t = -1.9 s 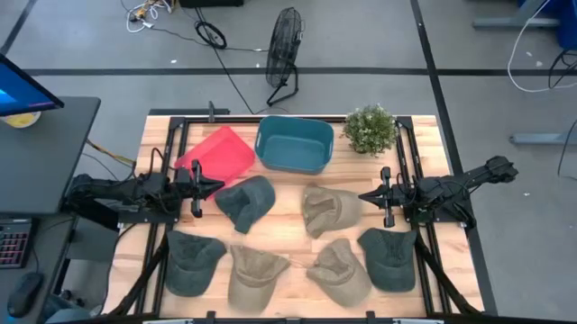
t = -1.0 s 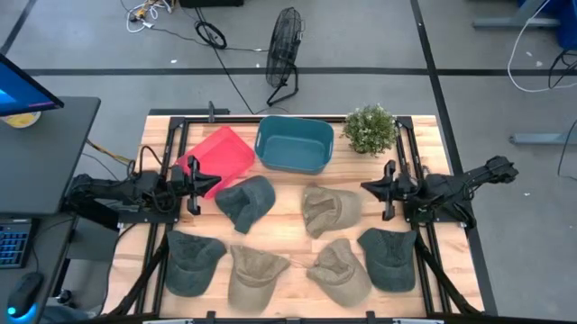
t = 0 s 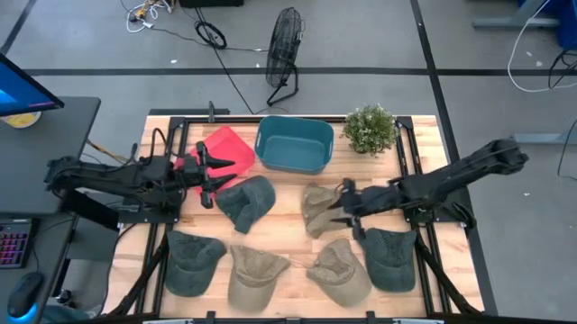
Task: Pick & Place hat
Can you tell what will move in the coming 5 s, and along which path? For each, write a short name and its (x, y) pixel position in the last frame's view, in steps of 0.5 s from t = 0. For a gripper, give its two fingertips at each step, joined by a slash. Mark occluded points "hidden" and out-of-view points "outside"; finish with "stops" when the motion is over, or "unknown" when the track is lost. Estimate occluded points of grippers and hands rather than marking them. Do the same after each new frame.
beige cap: (331, 211) (331, 211) (332, 210) (311, 185) (295, 162) (298, 146) (298, 149) (296, 155) stops
robot's right gripper: (329, 221)/(328, 210) (321, 221)/(321, 211) (323, 220)/(322, 215) (306, 216)/(306, 215) (289, 156)/(289, 155) (292, 141)/(292, 141) (298, 149)/(298, 148) (297, 150)/(296, 144) (301, 194)/(297, 184) (334, 261)/(328, 252) (345, 281)/(340, 272)

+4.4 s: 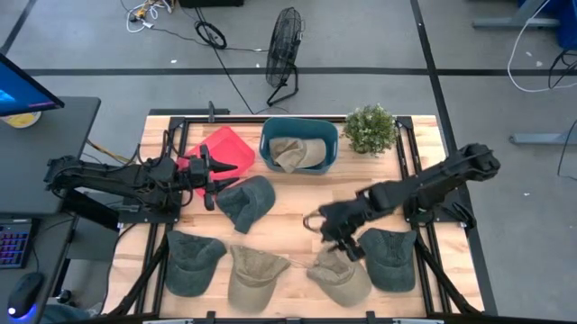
beige cap: (340, 273) (340, 273) (335, 267) (330, 262) (320, 221) (308, 171) (301, 142) stops
robot's left gripper: (238, 168)/(239, 178) (238, 168)/(239, 178) (238, 168)/(239, 178) (238, 168)/(239, 178) (238, 168)/(239, 178) (238, 169)/(239, 179) (238, 169)/(239, 179) (238, 169)/(239, 179) (238, 169)/(239, 179) (248, 193)/(246, 204) (247, 240)/(242, 250)
robot's right gripper: (328, 252)/(323, 243) (344, 280)/(339, 271) (345, 283)/(341, 276) (337, 273)/(337, 272) (314, 208)/(314, 208) (310, 155)/(310, 154) (310, 159)/(309, 159) (305, 160)/(303, 158) (306, 164)/(301, 158) (308, 183)/(305, 175) (310, 206)/(307, 198)

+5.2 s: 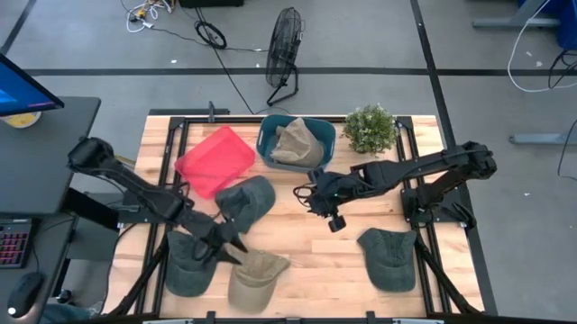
beige cap: (255, 278) (255, 279) (253, 282) (262, 274) (283, 211) (285, 156) (297, 140) (292, 142) stops
robot's left gripper: (247, 254)/(241, 265) (250, 268)/(245, 280) (246, 277)/(242, 285) (257, 268)/(256, 269) (271, 210)/(271, 211) (271, 154)/(271, 155) (292, 134)/(292, 134) (294, 142)/(294, 142) (290, 139)/(294, 142) (293, 136)/(296, 141) (291, 142)/(291, 142)
robot's right gripper: (308, 211)/(305, 203) (308, 215)/(305, 207) (308, 215)/(305, 207) (308, 215)/(305, 207) (320, 224)/(317, 215) (334, 228)/(332, 220) stops

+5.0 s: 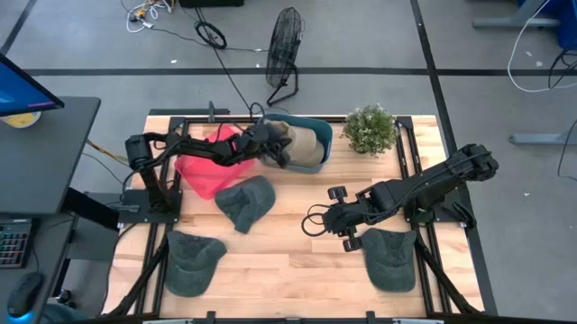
dark green cap: (389, 258) (389, 258) (389, 258) (389, 258) (389, 258) (389, 258) (389, 257) (389, 260) (388, 266) (376, 262) (348, 246)
robot's left gripper: (291, 142)/(291, 142) (289, 145)/(289, 145) (290, 148)/(290, 148) (286, 165)/(287, 171) (277, 201)/(276, 208) (275, 207)/(274, 217) (274, 207)/(272, 217) (274, 207)/(272, 217) (274, 207)/(272, 217) (274, 207)/(273, 217) (287, 223)/(284, 233)
robot's right gripper: (331, 228)/(328, 220) (331, 228)/(328, 220) (342, 238)/(340, 230) (372, 261)/(370, 253) (381, 284)/(380, 275) (388, 266)/(388, 258) (391, 266)/(391, 257) (395, 260)/(395, 252) (393, 269)/(392, 266) (383, 267)/(383, 267) (352, 246)/(352, 246)

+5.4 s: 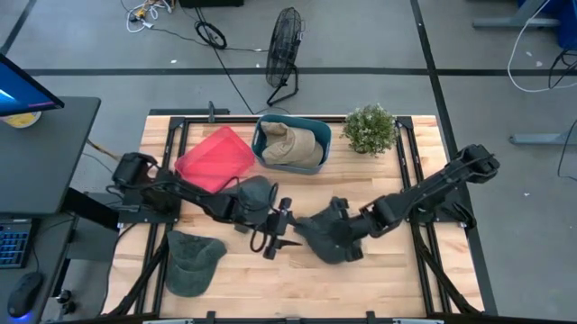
dark green cap: (325, 233) (315, 219) (307, 205) (284, 185) (237, 162) (203, 156) (214, 154) (217, 157) (218, 161) stops
robot's left gripper: (305, 229)/(301, 244) (308, 215)/(306, 231) (304, 219)/(303, 221) (291, 197)/(291, 197) (242, 169)/(243, 170) (213, 156)/(215, 156) (225, 151)/(227, 151) (220, 159)/(222, 159) (222, 158)/(228, 158) (245, 158)/(251, 162) (241, 191)/(242, 199)
robot's right gripper: (331, 234)/(331, 234) (309, 220)/(309, 220) (306, 213)/(305, 210) (312, 218)/(310, 207) (314, 219)/(312, 209) (314, 219)/(313, 209) (314, 219)/(312, 209) (314, 220)/(312, 209) (314, 220)/(312, 209) (309, 220)/(308, 210) (307, 220)/(307, 210)

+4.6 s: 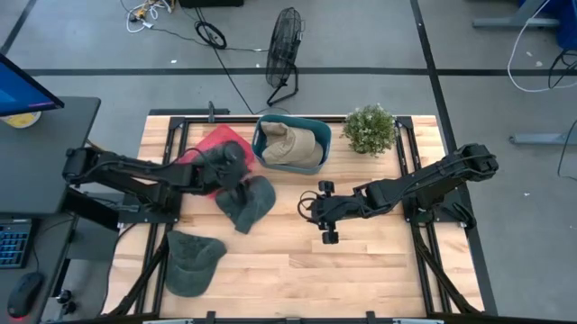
dark green cap: (245, 202) (245, 202) (246, 203) (244, 197) (234, 182) (225, 167) (218, 157) (215, 160) stops
robot's left gripper: (253, 171)/(257, 178) (241, 190)/(242, 198) (243, 189)/(242, 201) (249, 194)/(249, 195) (249, 188)/(249, 189) (215, 156)/(215, 157) (211, 144)/(212, 145) (212, 148)/(213, 150) (215, 144)/(216, 152) (218, 151)/(221, 162) (216, 182)/(219, 192)

